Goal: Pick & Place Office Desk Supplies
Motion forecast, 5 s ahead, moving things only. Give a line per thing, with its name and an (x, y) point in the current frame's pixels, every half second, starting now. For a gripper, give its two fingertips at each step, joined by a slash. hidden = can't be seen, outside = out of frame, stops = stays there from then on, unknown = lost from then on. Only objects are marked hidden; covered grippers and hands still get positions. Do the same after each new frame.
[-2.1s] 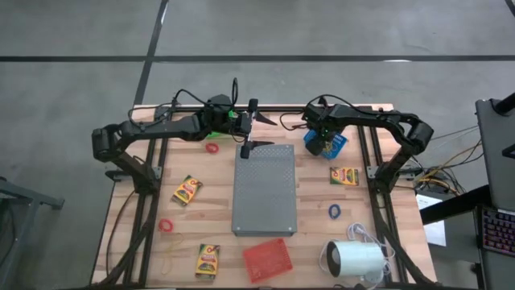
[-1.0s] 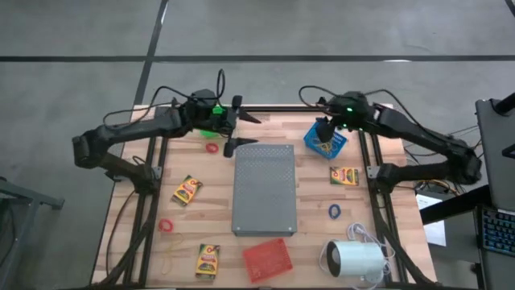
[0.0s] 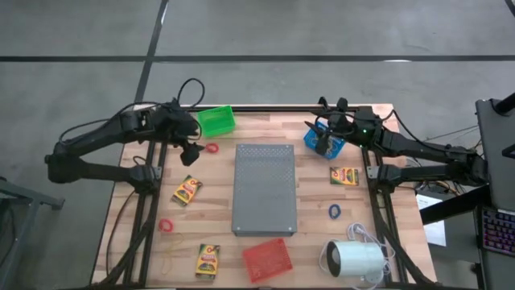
robot's left gripper: (198, 135)/(203, 148) (188, 165)/(195, 177) (182, 195)/(185, 208) (179, 206)/(183, 217) (179, 217)/(182, 227) (182, 218)/(185, 227) (184, 216)/(188, 225) (179, 221)/(184, 231) (171, 232)/(175, 242) stops

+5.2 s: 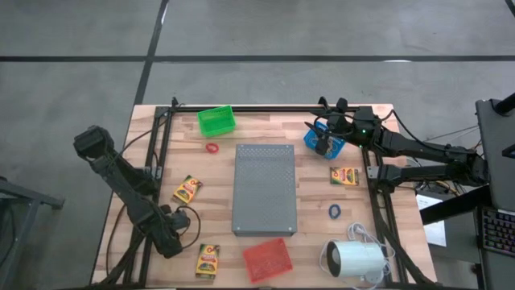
yellow rubber band: (171, 254) (171, 254) (171, 253) (172, 248) (179, 233) (191, 213) (197, 202) (197, 195) (209, 180) (224, 155) (243, 158)
robot's left gripper: (176, 234)/(178, 239) (178, 235)/(178, 237) (177, 235)/(177, 235) (181, 226)/(181, 226) (192, 212)/(192, 212) (197, 198)/(197, 198) (200, 187)/(200, 187) (197, 180)/(197, 181) (210, 168)/(210, 168) (222, 136)/(223, 136) (236, 141)/(236, 141)

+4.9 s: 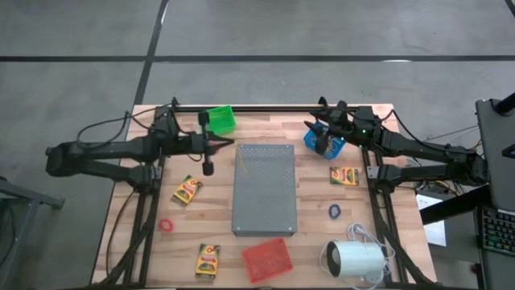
yellow rubber band: (241, 159) (251, 155) (265, 146) (265, 141) (273, 138) (284, 134) stops
robot's left gripper: (235, 142)/(235, 142) (248, 143)/(248, 143) (263, 133)/(263, 134) (263, 128)/(263, 129) (272, 126)/(272, 127) (285, 123)/(286, 123) stops
robot's right gripper: (304, 122)/(309, 114) (291, 129)/(295, 121) (281, 141)/(282, 131) (282, 145)/(281, 134) (282, 144)/(281, 132) (282, 145)/(281, 133) (282, 125)/(286, 114) (281, 130)/(283, 119) (281, 130)/(282, 122) (282, 127)/(282, 127) (282, 127)/(282, 127)

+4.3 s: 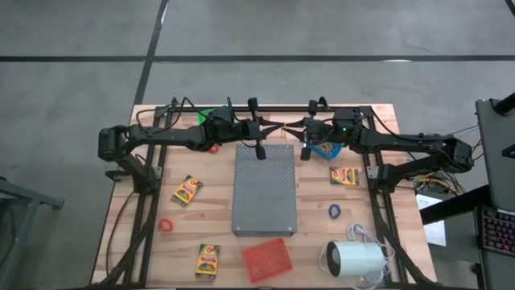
yellow rubber band: (284, 134) (284, 134) (284, 134) (284, 134) (284, 133) (292, 123) (305, 127) (319, 135) (323, 140) (324, 144) (324, 146)
robot's right gripper: (282, 127)/(282, 126) (282, 127)/(282, 127) (282, 127)/(282, 127) (282, 127)/(282, 127) (282, 127)/(282, 126) (288, 118)/(288, 118) (315, 111)/(316, 111) (328, 121)/(328, 121) (328, 128)/(329, 128) (330, 138)/(330, 138) (326, 141)/(326, 141)

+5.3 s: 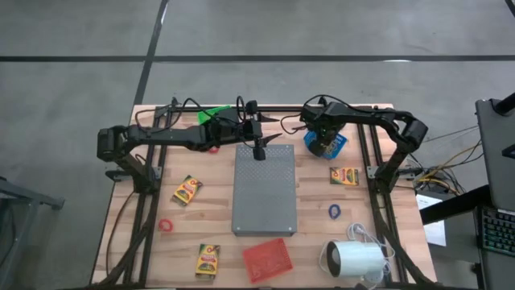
robot's left gripper: (280, 121)/(281, 133) (280, 121)/(281, 133) (279, 123)/(280, 135) (272, 133)/(272, 145) stops
robot's right gripper: (326, 141)/(326, 141) (325, 141)/(325, 141) (325, 141)/(325, 140) (324, 141)/(325, 140) (324, 140)/(324, 139) (323, 140)/(324, 139) (324, 139)/(325, 138) (324, 138)/(327, 135) (323, 138)/(328, 133) (319, 125)/(326, 120) (314, 122)/(319, 114)

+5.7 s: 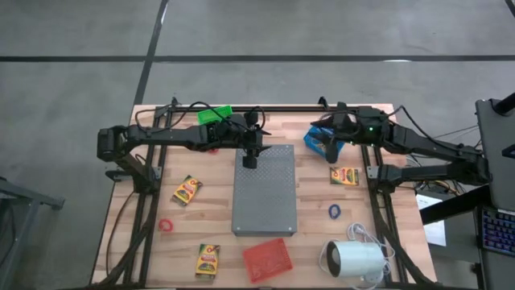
robot's left gripper: (271, 135)/(270, 146) (267, 130)/(267, 142) (236, 134)/(236, 146) (219, 138)/(220, 150) (217, 160)/(215, 173) (209, 179)/(207, 190) (203, 188)/(200, 200) (190, 199)/(188, 211) (186, 203)/(187, 214) (187, 206)/(188, 217) (189, 211)/(189, 222)
robot's right gripper: (308, 133)/(310, 125) (307, 139)/(307, 130) (310, 150)/(309, 141) (312, 154)/(311, 145) (312, 154)/(311, 145) (309, 130)/(311, 125) stops

